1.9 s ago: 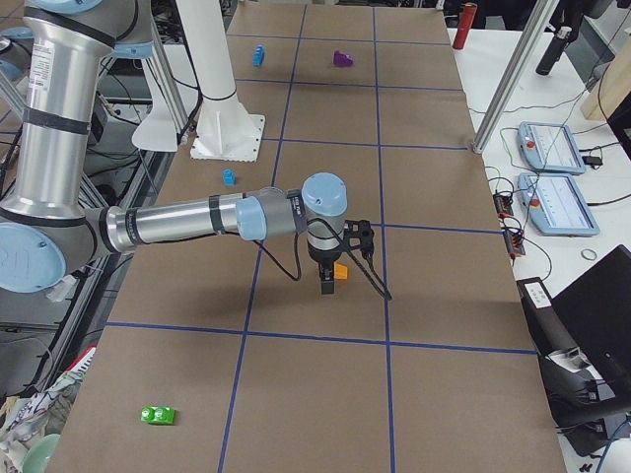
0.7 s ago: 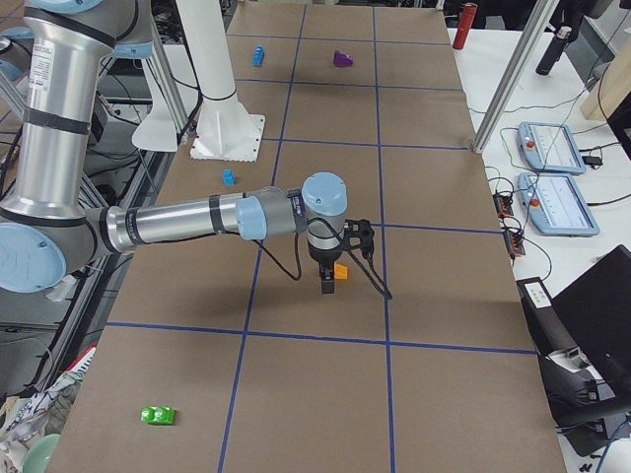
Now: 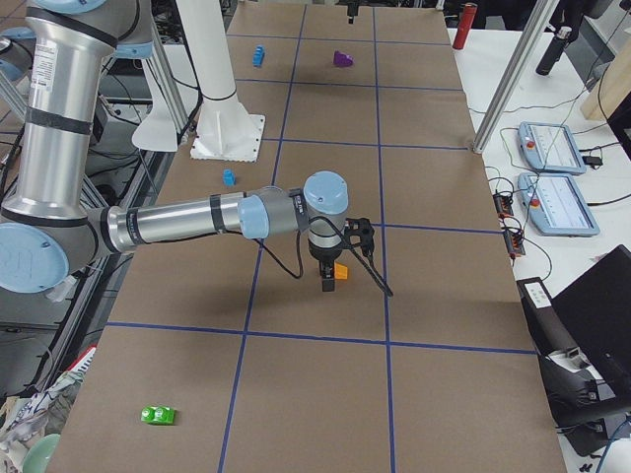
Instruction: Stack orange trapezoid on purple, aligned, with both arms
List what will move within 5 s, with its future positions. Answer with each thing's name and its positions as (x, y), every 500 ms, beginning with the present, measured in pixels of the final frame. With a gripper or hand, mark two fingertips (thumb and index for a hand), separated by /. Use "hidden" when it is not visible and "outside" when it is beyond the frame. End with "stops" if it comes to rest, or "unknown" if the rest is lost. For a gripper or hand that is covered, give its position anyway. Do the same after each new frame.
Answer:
purple trapezoid block: (342, 59) (342, 59) (342, 59) (341, 59) (340, 58) (344, 69) (345, 87) (344, 112) (342, 135) (338, 138) (337, 138)
human hand: outside outside outside outside outside (611, 219)/(613, 226) (609, 214)/(608, 222) (605, 205)/(598, 214) (600, 196)/(589, 206) outside outside
robot's left gripper: (350, 23)/(346, 30) (343, 48)/(341, 57) (340, 57)/(338, 67) (338, 63)/(337, 67) (336, 63)/(335, 66) (343, 67)/(342, 70) (342, 96)/(341, 100) (340, 124)/(340, 129) (337, 136)/(337, 141) (335, 139)/(334, 144) (333, 139)/(332, 145)

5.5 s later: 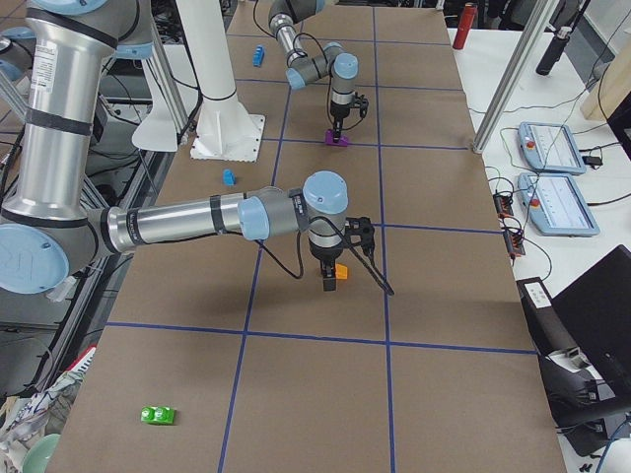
orange trapezoid block: (337, 271) (337, 271) (337, 271) (337, 271) (337, 271) (337, 271) (337, 271) (337, 269) (336, 267) (340, 238) (344, 200)
robot's left gripper: (332, 140)/(331, 145) (331, 137)/(330, 147) (335, 117)/(334, 129) (333, 69)/(327, 80) (345, 35)/(335, 43) (346, 29)/(335, 36) (346, 29)/(335, 36) (345, 29)/(335, 36) (345, 29)/(335, 36) (350, 13)/(343, 22) outside/(349, 1)
robot's right gripper: (325, 255)/(329, 286) (325, 255)/(329, 286) (327, 251)/(329, 282) (328, 241)/(328, 269) (327, 248)/(326, 275) (327, 255)/(328, 281) (334, 253)/(335, 278) (335, 258)/(336, 276) (333, 264)/(334, 273) (338, 238)/(339, 246) (346, 198)/(346, 206)

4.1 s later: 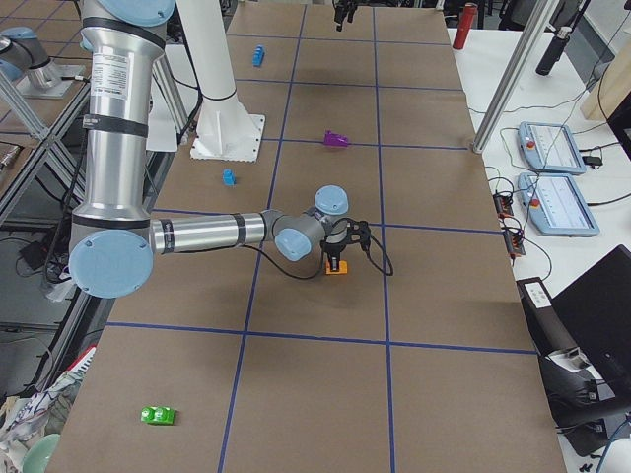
orange trapezoid block: (336, 267) (341, 229) (345, 191) (337, 152) (334, 138) (334, 133) stops
robot's left gripper: (345, 28)/(336, 35) (353, 8)/(346, 17) outside outside stops
robot's right gripper: (334, 261)/(334, 270) (340, 228)/(341, 237) (346, 187)/(345, 195) (336, 145)/(335, 152) (331, 125)/(329, 131) (332, 121)/(330, 126) (333, 124)/(331, 129) (332, 124)/(330, 130) (332, 126)/(330, 131) stops

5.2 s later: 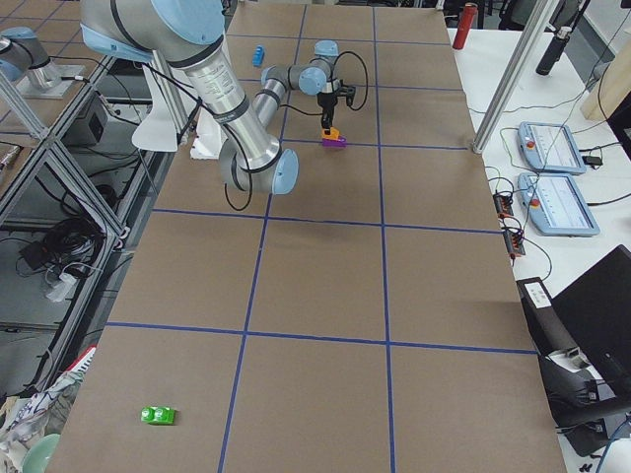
robot's right gripper: (329, 130)/(327, 135) (329, 128)/(327, 136) (337, 117)/(333, 131) (353, 116)/(349, 132) (367, 149)/(368, 168) (372, 201)/(377, 224) (349, 260)/(354, 290) (322, 289)/(324, 321) (313, 292)/(315, 325) (314, 288)/(316, 321) (315, 283)/(317, 316)

